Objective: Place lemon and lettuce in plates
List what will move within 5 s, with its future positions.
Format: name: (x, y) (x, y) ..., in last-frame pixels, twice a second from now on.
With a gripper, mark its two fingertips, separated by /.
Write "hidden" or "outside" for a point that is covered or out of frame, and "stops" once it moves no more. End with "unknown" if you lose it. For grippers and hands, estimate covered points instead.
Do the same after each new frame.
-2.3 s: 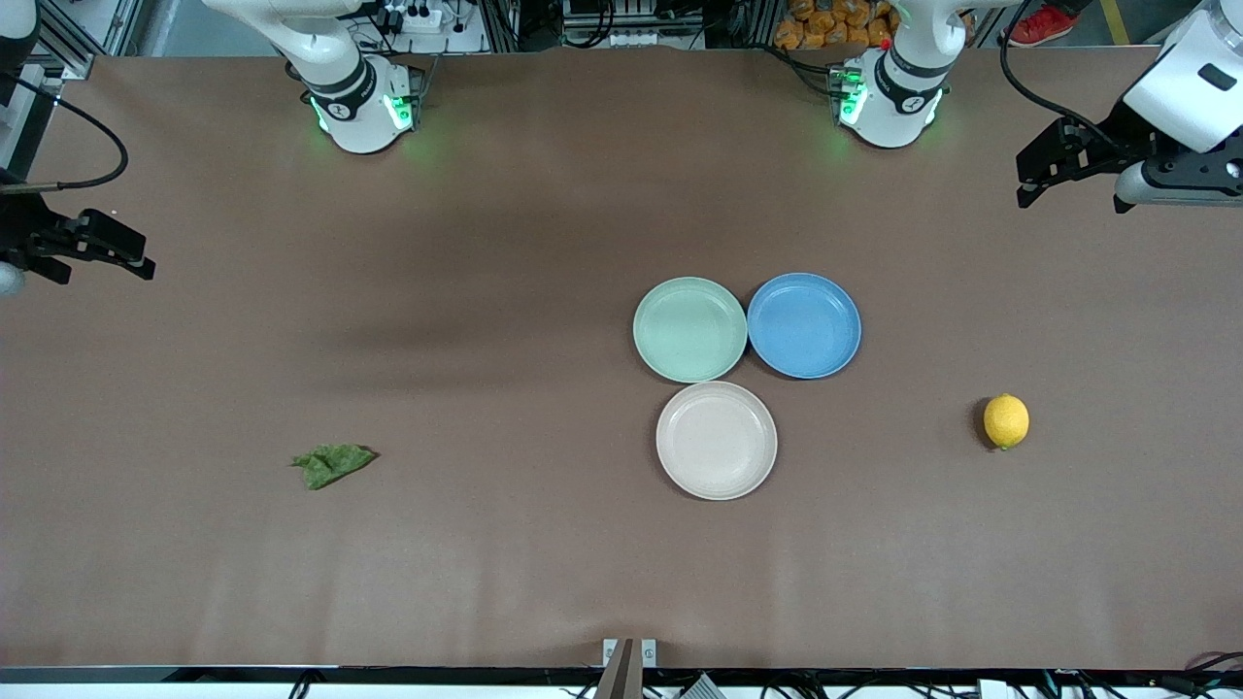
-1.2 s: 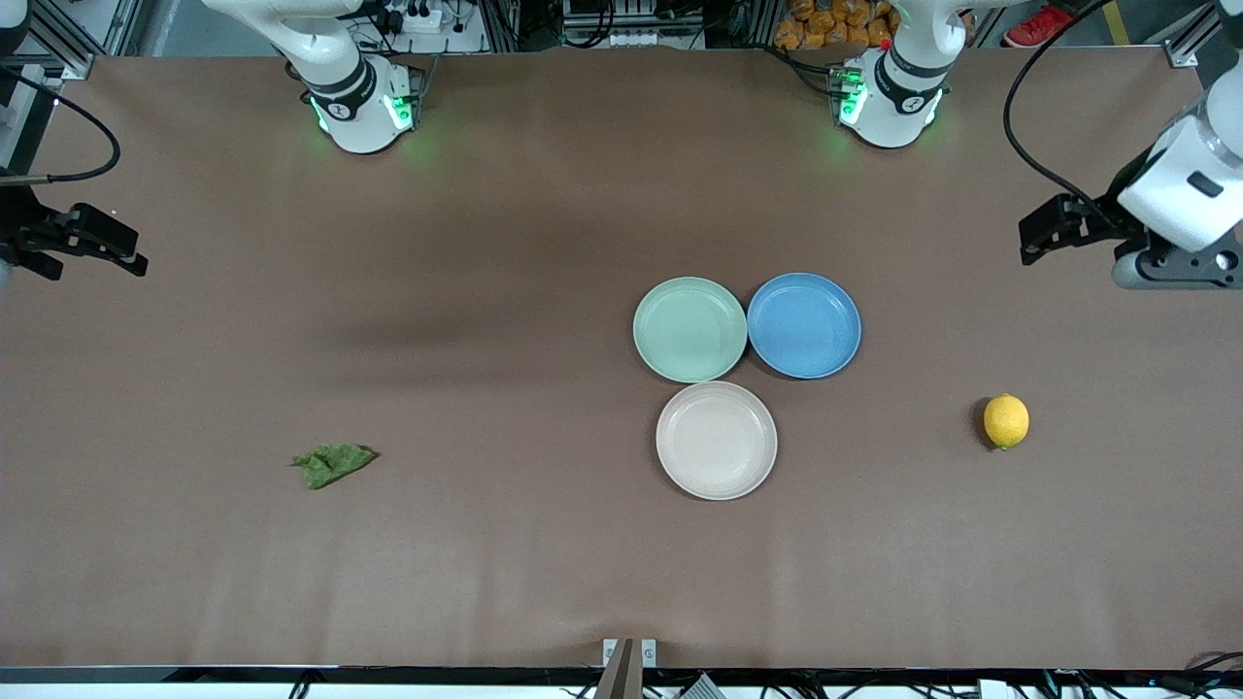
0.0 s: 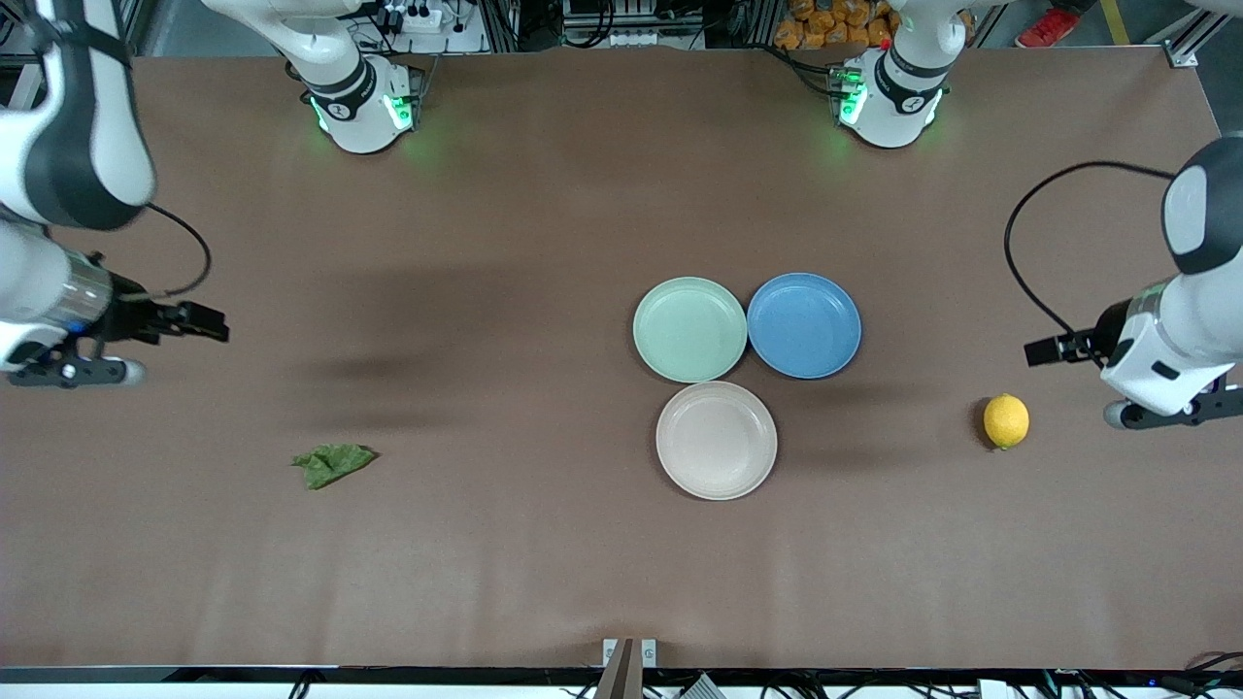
yellow lemon: (1006, 421) (1006, 421) (1006, 421) (1006, 421) (1006, 421) (994, 427) (969, 439) (917, 450) (825, 458) (742, 457) (701, 462)
green lettuce leaf: (332, 464) (332, 464) (332, 464) (332, 464) (332, 464) (331, 463) (329, 461) (364, 449) (454, 419) (578, 371) (651, 335)
robot's left gripper: (1033, 358)/(1105, 346) (998, 405)/(1057, 395) (993, 422)/(1048, 419) (975, 429)/(1029, 428) (982, 420)/(1023, 420) (989, 433)/(1027, 431) (953, 446)/(992, 441) (896, 452)/(932, 441) (799, 468)/(832, 455) (716, 461)/(748, 447) (710, 464)/(756, 445)
robot's right gripper: (159, 337)/(223, 335) (212, 374)/(268, 377) (239, 400)/(291, 405) (262, 430)/(312, 436) (292, 450)/(339, 459) (317, 458)/(343, 462) (331, 462)/(333, 462) (341, 451)/(343, 452) (454, 416)/(455, 417) (581, 364)/(583, 365) (663, 330)/(664, 331)

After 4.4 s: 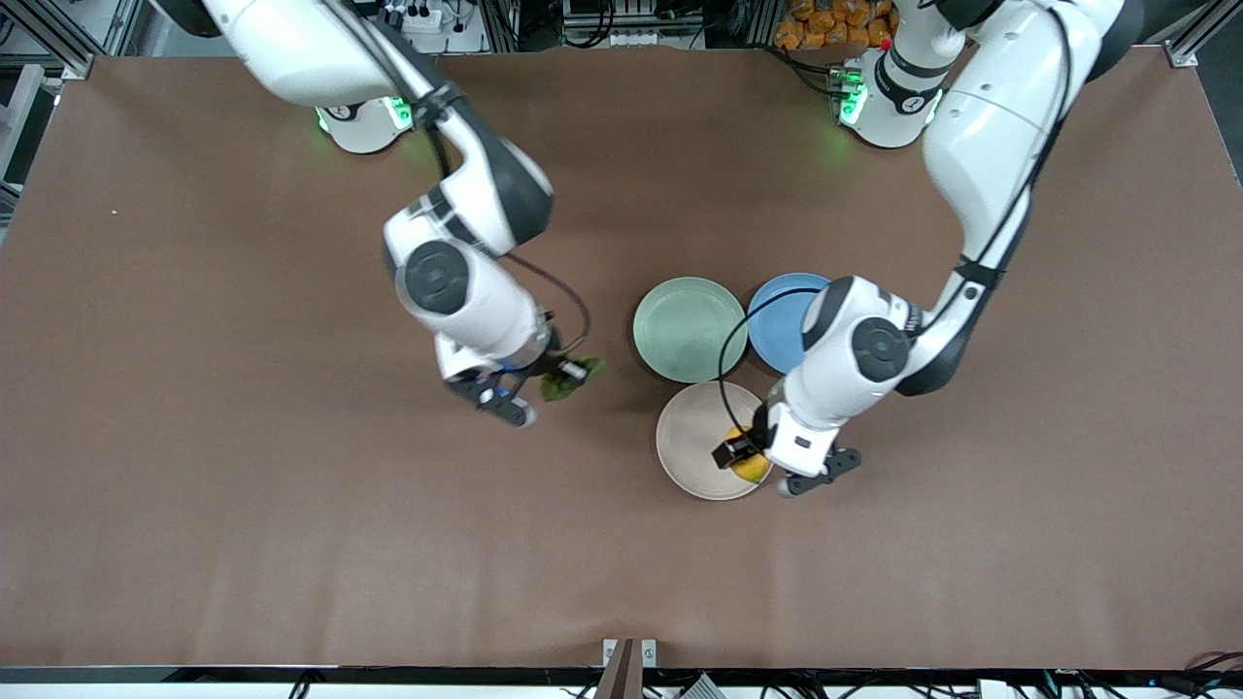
yellow lemon: (748, 456) (707, 461) (686, 465) stops
green lettuce leaf: (567, 377) (640, 341) (680, 327) (684, 337) stops
robot's left gripper: (723, 464)/(754, 450) (706, 460)/(753, 443) (768, 495)/(811, 470) (851, 493)/(892, 460) (899, 472)/(942, 437) (920, 425)/(961, 389) (898, 383)/(940, 349) (905, 378)/(948, 345) (935, 360)/(985, 331) (968, 327)/(1029, 306) (1005, 292)/(1076, 283)
robot's right gripper: (566, 373)/(567, 374) (654, 332)/(656, 333) (678, 315)/(687, 321) (653, 314)/(692, 340) (492, 327)/(548, 356) (267, 350)/(334, 372) (61, 310)/(142, 324) (14, 305)/(99, 314) (14, 285)/(97, 291) (35, 272)/(115, 276) (37, 272)/(117, 275)

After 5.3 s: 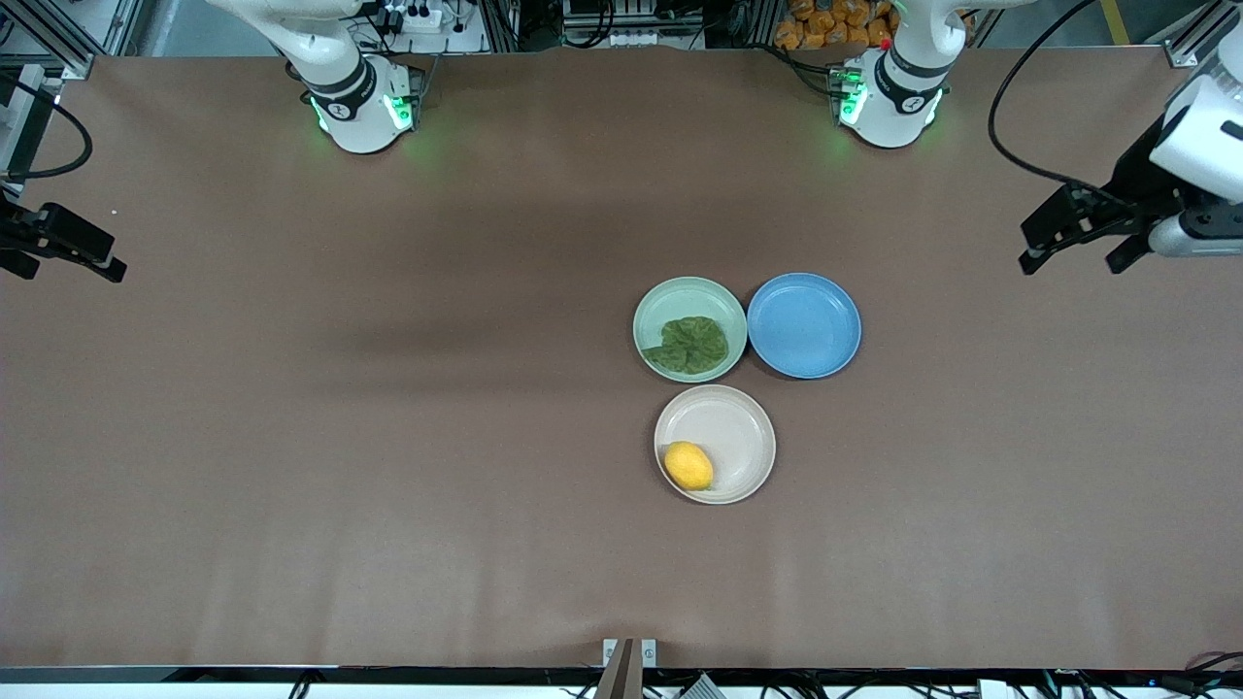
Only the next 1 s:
robot's left gripper: (1028, 268)/(1108, 267) (1042, 222)/(1129, 224) (1047, 217)/(1135, 220)

